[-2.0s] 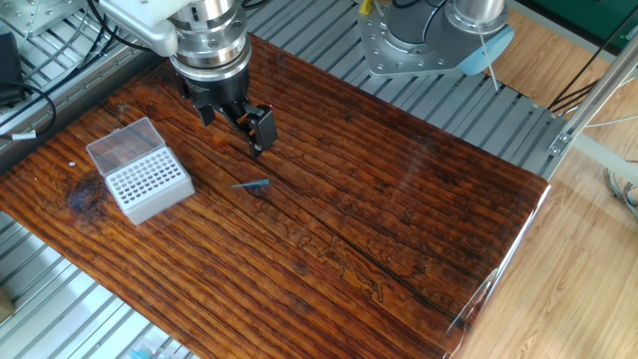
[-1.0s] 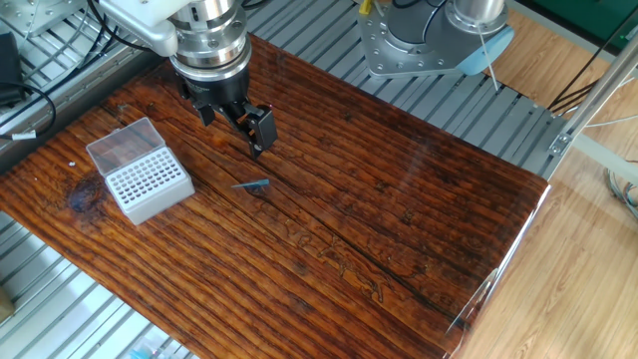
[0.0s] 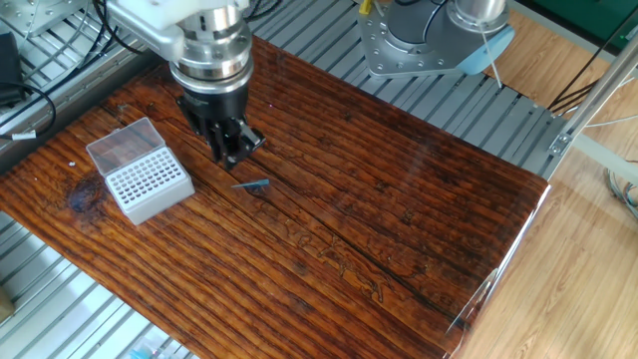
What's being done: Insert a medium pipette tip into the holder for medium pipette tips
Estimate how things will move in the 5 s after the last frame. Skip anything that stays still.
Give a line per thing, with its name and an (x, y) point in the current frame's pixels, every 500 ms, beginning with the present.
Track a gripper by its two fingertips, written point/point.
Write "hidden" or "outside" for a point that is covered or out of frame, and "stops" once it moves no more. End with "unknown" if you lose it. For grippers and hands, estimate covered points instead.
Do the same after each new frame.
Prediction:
gripper: (228, 161)/(228, 161) (232, 166)/(232, 166) (241, 163)/(241, 162) (249, 150)/(249, 150) (256, 157)/(256, 157) (261, 166)/(261, 165) (263, 165)/(263, 165) (271, 163)/(271, 162) (277, 162)/(277, 161) (274, 165)/(274, 165) (273, 171)/(272, 170)

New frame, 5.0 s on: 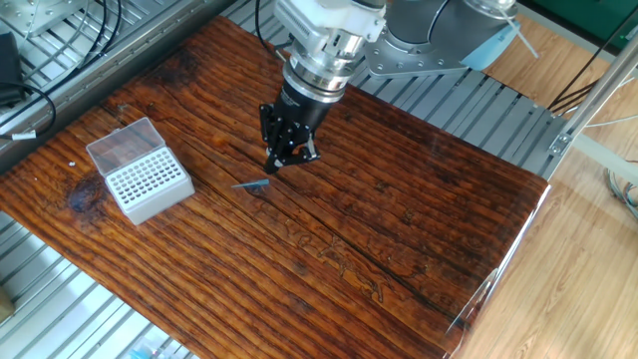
gripper: (272, 171)/(272, 170) (281, 165)/(281, 165) (284, 164)/(284, 163) (285, 164)/(284, 164) (285, 164)/(284, 163) (284, 160)/(284, 159) (283, 162)/(283, 161) (278, 167)/(278, 166) (283, 152)/(283, 152) (283, 160)/(271, 147) (280, 168)/(262, 149)

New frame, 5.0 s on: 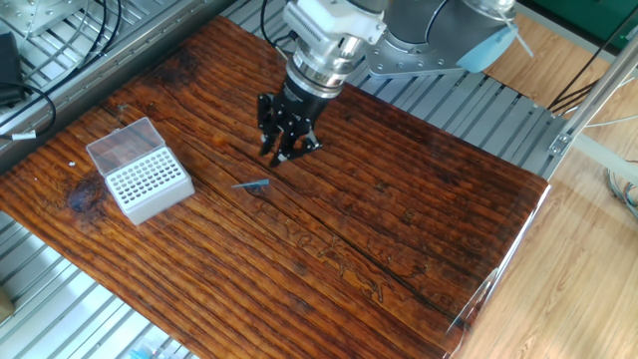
gripper: (280, 168)/(262, 149) (272, 176)/(256, 157) (269, 178)/(254, 158) (270, 175)/(256, 157) (274, 179)/(259, 162) (273, 187)/(259, 170) (266, 189)/(253, 171) (262, 190)/(250, 172) (266, 190)/(254, 173) stops

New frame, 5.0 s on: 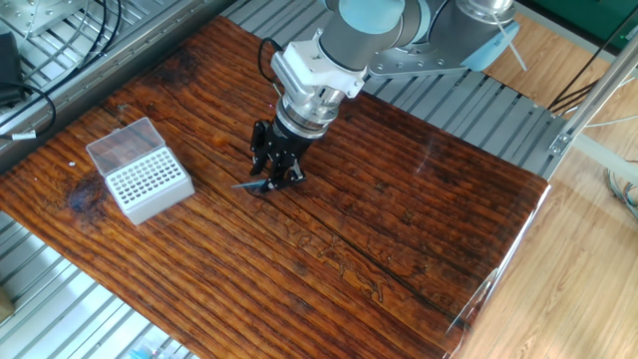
gripper: (266, 191)/(256, 175) (266, 190)/(257, 175) (269, 188)/(261, 174) (268, 184)/(262, 172) (267, 180)/(262, 172) (265, 178)/(260, 170) (263, 181)/(254, 168) (262, 179)/(252, 166) (256, 182)/(246, 170) stops

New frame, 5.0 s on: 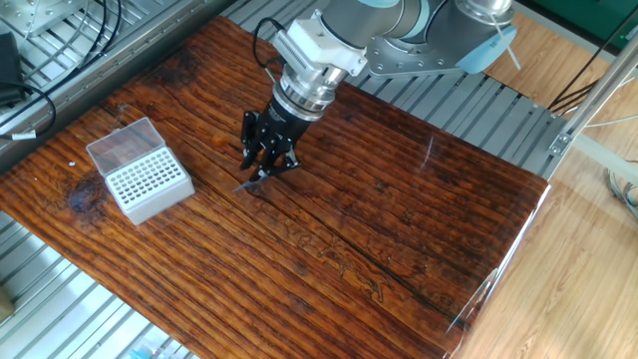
gripper: (255, 180)/(245, 168) (254, 183)/(244, 170) (254, 182)/(244, 170) (262, 185)/(251, 173) (252, 190)/(241, 177) (253, 185)/(241, 173) (252, 178)/(243, 167) (254, 177)/(244, 165) (258, 176)/(248, 165) (263, 175)/(253, 163) (268, 172)/(258, 161)

